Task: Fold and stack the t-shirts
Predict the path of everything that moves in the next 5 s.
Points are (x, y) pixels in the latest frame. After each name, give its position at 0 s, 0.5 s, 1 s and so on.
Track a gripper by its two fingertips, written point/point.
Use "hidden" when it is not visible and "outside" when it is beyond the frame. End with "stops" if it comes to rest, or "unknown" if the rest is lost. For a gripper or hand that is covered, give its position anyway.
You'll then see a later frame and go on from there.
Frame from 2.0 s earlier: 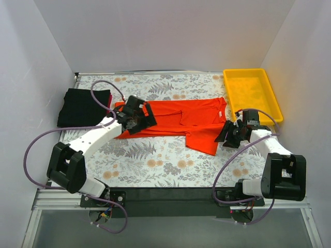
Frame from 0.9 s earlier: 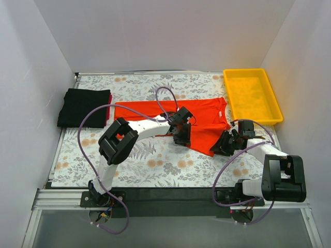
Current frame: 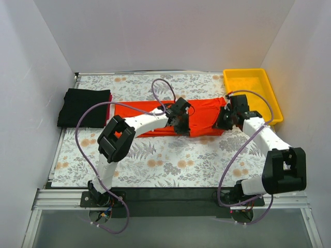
robot's left gripper: (191, 134)/(191, 134) (188, 110)/(188, 110) (188, 109)/(188, 109) (184, 115)/(184, 115) (180, 113)/(181, 110) (155, 110)/(160, 98) (130, 129)/(136, 119) (134, 127)/(145, 121) (145, 128)/(154, 126) (151, 130)/(154, 129) (154, 125)/(154, 125)
robot's right gripper: (213, 126)/(213, 126) (210, 103)/(210, 103) (205, 101)/(205, 101) (202, 101)/(202, 101) (201, 99)/(204, 100) (201, 108)/(207, 109) (200, 122)/(206, 122) (202, 123)/(208, 123) (202, 126)/(208, 126) stops

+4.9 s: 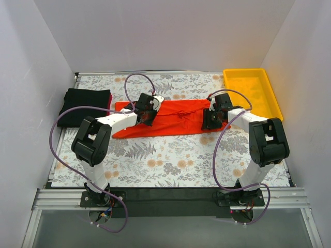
robot's left gripper: (154, 125)/(154, 125) (152, 123)/(152, 123) (146, 121)/(156, 118) (115, 116)/(119, 111) (113, 126)/(115, 123) (115, 125)/(116, 120) (115, 121)/(115, 121) (113, 119)/(114, 117) (117, 123)/(118, 118) (117, 124)/(118, 121) (117, 122)/(117, 122)

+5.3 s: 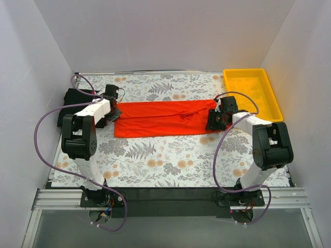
orange t-shirt: (172, 119) (172, 119) (172, 119) (172, 119) (172, 119) (171, 119) (170, 120) (169, 120) (169, 122) stops
robot's left gripper: (116, 119)/(116, 119) (115, 122)/(117, 116) (125, 122)/(129, 116) (125, 137)/(127, 132) (122, 139)/(125, 133) (123, 134)/(125, 129) (120, 134)/(121, 130) (117, 136)/(118, 132) (116, 137)/(117, 132) (113, 145)/(117, 134) (110, 142)/(115, 128)
robot's right gripper: (207, 128)/(213, 129) (207, 128)/(213, 128) (194, 115)/(198, 115) (193, 118)/(197, 118) (201, 113)/(205, 113) (216, 128)/(221, 129) (223, 131)/(228, 133) (217, 125)/(221, 127) (226, 129)/(229, 130) (222, 127)/(227, 129) (203, 127)/(210, 128)

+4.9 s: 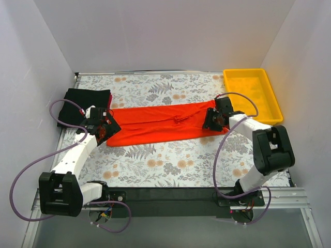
orange t-shirt: (168, 124) (168, 118) (169, 113) (169, 118) (170, 124) (170, 127) (170, 127) (170, 127) (169, 127) (169, 127) (171, 125)
robot's left gripper: (110, 140)/(115, 127) (111, 144)/(116, 130) (118, 121)/(122, 110) (124, 117)/(127, 110) (123, 136)/(125, 129) (116, 145)/(120, 132) (116, 152)/(121, 140) (118, 148)/(121, 142) (121, 144)/(121, 144) (112, 134)/(112, 134) (133, 114)/(133, 114)
robot's right gripper: (204, 127)/(210, 128) (205, 101)/(211, 101) (178, 103)/(184, 101) (153, 132)/(156, 130) (159, 152)/(163, 149) (151, 167)/(156, 159) (143, 176)/(146, 167) (143, 178)/(146, 170) (145, 172)/(145, 172) (137, 172)/(137, 172) (160, 145)/(160, 145)

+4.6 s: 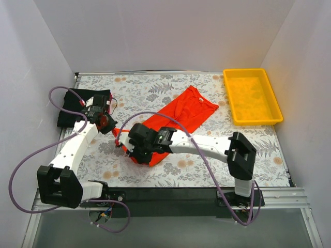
orange t-shirt: (169, 127) (172, 124) (174, 122) (175, 122) (176, 121) (176, 121) (176, 121) (176, 121) (174, 129) (170, 131) (166, 133)
robot's left gripper: (113, 127)/(113, 127) (140, 113)/(140, 113) (148, 108)/(148, 108) (153, 108)/(153, 108) (155, 107)/(155, 106) (147, 111)/(153, 99) (144, 130)/(147, 125) (145, 130)/(147, 125) (142, 144)/(144, 138) (141, 136)/(147, 125) (173, 123)/(175, 120)
robot's right gripper: (138, 162)/(138, 162) (164, 144)/(164, 144) (174, 136)/(174, 136) (180, 133)/(180, 133) (183, 133)/(183, 133) (179, 130)/(184, 125) (172, 131)/(174, 129) (186, 122)/(189, 121) (167, 121)/(170, 119) (190, 108)/(193, 108) (191, 109)/(192, 109)

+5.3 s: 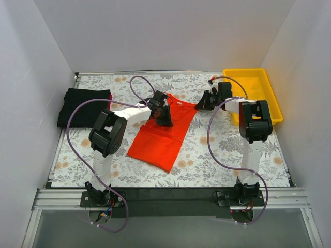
orange t-shirt: (164, 134) (164, 133) (165, 133) (167, 131) (170, 130) stops
robot's left gripper: (172, 126)/(173, 124) (172, 121)/(176, 117) (175, 113)/(177, 110) (173, 111)/(175, 108) (162, 103)/(168, 94) (146, 150)/(151, 145) (145, 156)/(148, 153) (145, 157)/(148, 153) (141, 159)/(146, 153) (144, 161)/(148, 157) (148, 159)/(149, 159)
robot's right gripper: (196, 107)/(197, 107) (197, 102)/(198, 102) (192, 104)/(193, 104) (192, 98)/(193, 98) (198, 97)/(201, 98) (179, 144)/(181, 143) (182, 156)/(184, 155) (161, 155)/(162, 154) (164, 160)/(165, 159) (175, 156)/(179, 152) (182, 166)/(185, 160)

